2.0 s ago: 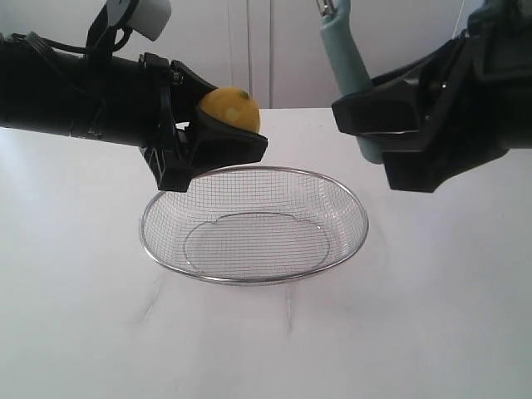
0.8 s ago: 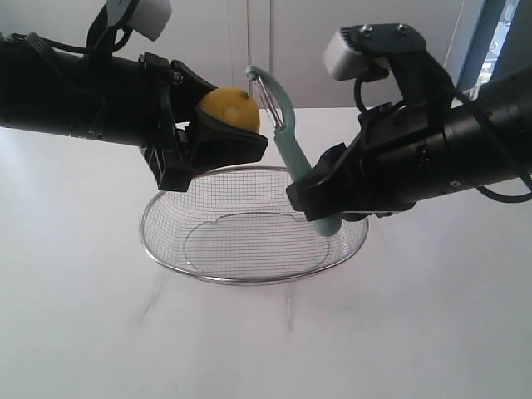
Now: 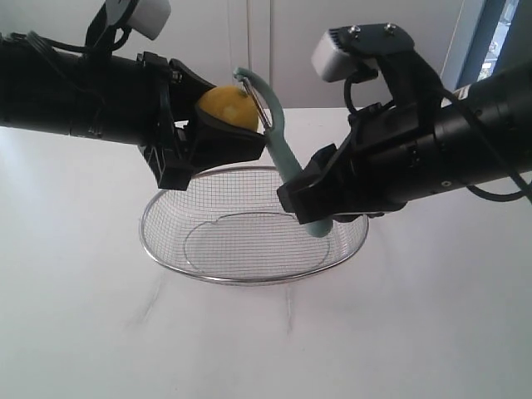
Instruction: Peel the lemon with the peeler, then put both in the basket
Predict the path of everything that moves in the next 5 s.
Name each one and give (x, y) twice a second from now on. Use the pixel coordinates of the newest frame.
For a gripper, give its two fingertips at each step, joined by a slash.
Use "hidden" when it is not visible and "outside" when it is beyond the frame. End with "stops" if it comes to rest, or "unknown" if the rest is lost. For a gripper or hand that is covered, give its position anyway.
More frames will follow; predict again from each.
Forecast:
yellow lemon: (227, 114) (225, 115) (224, 116) (223, 117) (223, 117) (216, 125) (193, 143) (165, 164) (124, 183) (97, 189) (97, 189)
teal peeler: (283, 153) (296, 111) (309, 70) (319, 38) (316, 47) (312, 72) (299, 123) (294, 167) (298, 193) (300, 207) (303, 217)
robot's left gripper: (240, 114)/(264, 148) (240, 113)/(264, 147) (239, 113)/(263, 146) (238, 113)/(263, 147) (238, 113)/(263, 147) (235, 117)/(259, 154) (212, 132)/(236, 170) (164, 161)/(191, 195) (109, 189)/(138, 223) (90, 191)/(123, 225) (90, 191)/(123, 225)
robot's right gripper: (278, 202)/(298, 192) (300, 131)/(323, 119) (305, 100)/(329, 89) (336, 48)/(363, 36) (337, 51)/(364, 38) (322, 89)/(347, 77) (299, 136)/(320, 125) (300, 182)/(320, 175) (301, 206)/(319, 200) (302, 220)/(320, 215) (304, 244)/(322, 238)

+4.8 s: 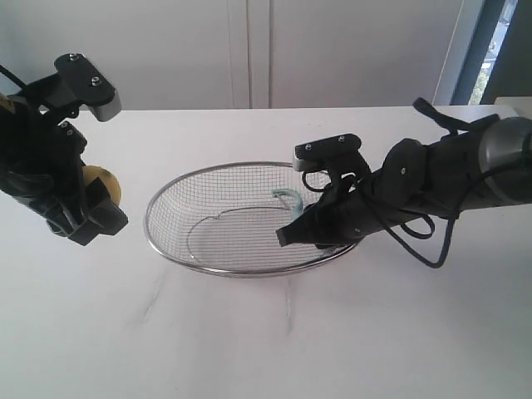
yellow lemon: (97, 189) (97, 189) (97, 189) (97, 189) (101, 187) (110, 182) (136, 160) (180, 171) (211, 190) (199, 215) (189, 228)
teal peeler: (303, 217) (303, 218) (296, 224) (286, 231) (284, 232) stops
oval wire mesh basket: (256, 219) (260, 214) (265, 215) (271, 217) (272, 217) (272, 217) (272, 217) (272, 217) (272, 217) (272, 217) (267, 220)
robot's left gripper: (90, 191)/(123, 225) (91, 191)/(123, 225) (91, 191)/(124, 224) (91, 191)/(124, 224) (91, 191)/(124, 224) (103, 188)/(138, 217) (127, 160)/(165, 184) (197, 137)/(230, 158) (213, 187)/(242, 207) (201, 209)/(228, 232) (189, 230)/(215, 253)
robot's right gripper: (303, 234)/(321, 229) (304, 244)/(322, 239) (303, 246)/(323, 240) (296, 229)/(327, 220) (302, 126)/(339, 116) (385, 97)/(388, 95) (395, 128)/(395, 127) (391, 122)/(391, 122) (390, 126)/(390, 126) (390, 133)/(390, 133) (390, 135)/(390, 135)

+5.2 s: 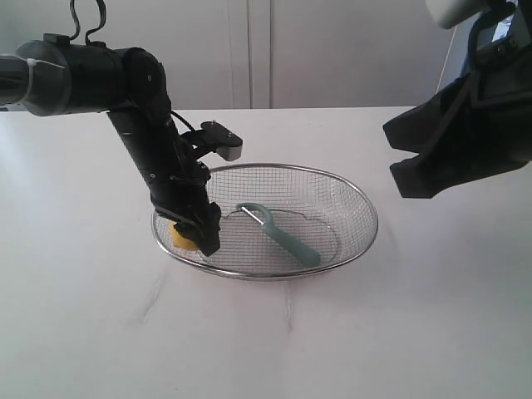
yellow lemon: (187, 232) (210, 228) (233, 224) (251, 227) (261, 238) (267, 245) stops
robot's left gripper: (190, 228)/(216, 252) (203, 230)/(230, 251) (204, 227)/(234, 249) (203, 207)/(239, 234) (189, 179)/(204, 193) (154, 163)/(157, 164) (89, 91)/(92, 93) (58, 59)/(61, 61) (58, 59)/(61, 61) (11, 43)/(14, 46) (106, 60)/(110, 62)

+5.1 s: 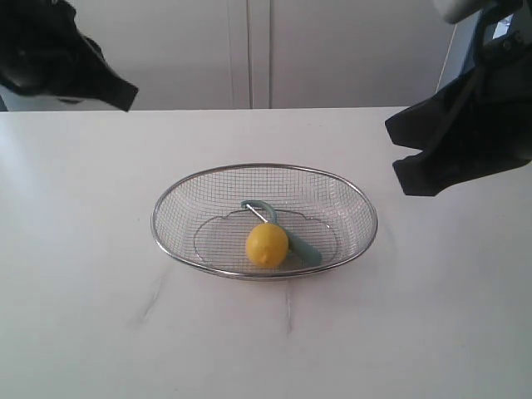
robot's left gripper: (113, 86)/(117, 88) (59, 167)/(62, 167) outside outside outside outside outside stops
robot's right gripper: (392, 131)/(392, 131) (392, 131)/(392, 131) (392, 131)/(392, 131) (392, 131)/(392, 131) (392, 131)/(392, 131) (392, 130)/(392, 130) (392, 130)/(392, 130) (392, 130)/(392, 130) (392, 130)/(392, 130) (433, 118)/(434, 117) outside

